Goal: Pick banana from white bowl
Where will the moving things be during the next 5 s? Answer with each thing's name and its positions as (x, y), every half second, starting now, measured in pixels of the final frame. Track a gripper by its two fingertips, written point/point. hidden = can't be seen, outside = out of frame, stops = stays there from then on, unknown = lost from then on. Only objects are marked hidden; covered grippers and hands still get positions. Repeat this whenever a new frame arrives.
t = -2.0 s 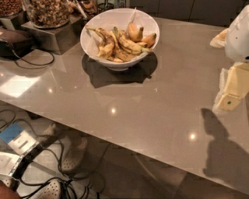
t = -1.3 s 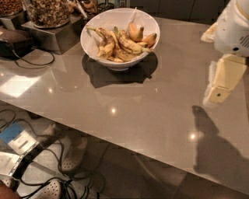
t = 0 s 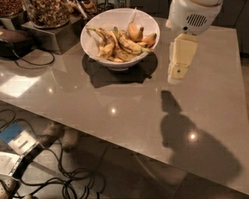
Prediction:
robot gripper: (174, 82)/(167, 25) (155, 67)/(150, 15) (148, 57)/(144, 7) (133, 48)/(136, 4) (118, 34)/(127, 0) (115, 32)/(126, 5) (111, 31)/(126, 11) (115, 34)/(129, 18) (117, 38)/(131, 23) (118, 41)/(131, 27) (117, 44)/(128, 31)

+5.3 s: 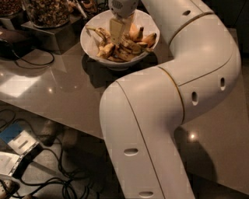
robot gripper: (116, 45)/(126, 34) (118, 47)/(128, 37) (120, 46)/(130, 38) stops

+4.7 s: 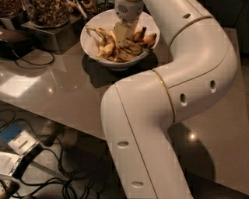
robot gripper: (121, 47)/(130, 38) (121, 47)/(130, 38) (121, 47)/(130, 38) (120, 48)/(131, 38) (116, 52)/(133, 35) (114, 39)/(135, 11) (116, 29)/(132, 0) (113, 31)/(130, 0) (109, 35)/(125, 2) (106, 42)/(118, 8) (107, 35)/(115, 15)

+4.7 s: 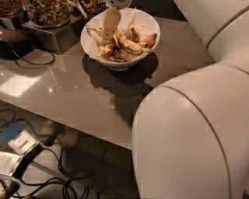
robot gripper: (105, 43)/(116, 11) (109, 31)/(115, 17) (111, 28)/(116, 19) (105, 45)/(111, 16) (103, 51)/(114, 16) (104, 48)/(121, 17) (106, 41)/(130, 19) (103, 40)/(128, 18) (102, 40)/(125, 18) (101, 41)/(122, 19) (101, 42)/(122, 19)

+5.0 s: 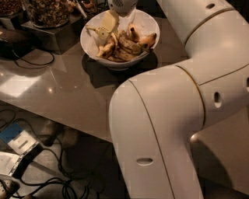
robot gripper: (101, 42)/(122, 19) (97, 46)/(119, 24) (95, 49)/(118, 27) (93, 50)/(117, 28) (92, 52)/(117, 30) (91, 48)/(119, 26) (91, 47)/(117, 28) (92, 47)/(115, 32) (93, 48)/(115, 33) (94, 49)/(114, 35) (97, 48)/(113, 35)

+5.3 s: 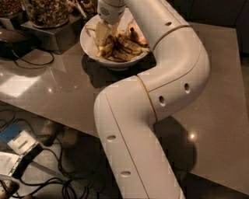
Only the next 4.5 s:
brown-spotted banana with long stem: (105, 40) (103, 42) (103, 42) (102, 41) (102, 38) (100, 36) (98, 37) stops
robot gripper: (100, 46)/(112, 36) (101, 45)/(110, 37) (102, 45)/(109, 37) (101, 44)/(109, 36) (101, 39)/(108, 32) (99, 36)/(106, 29) (96, 37)/(103, 30) (96, 36)/(103, 29) (97, 37)/(104, 30) (98, 35)/(104, 28)

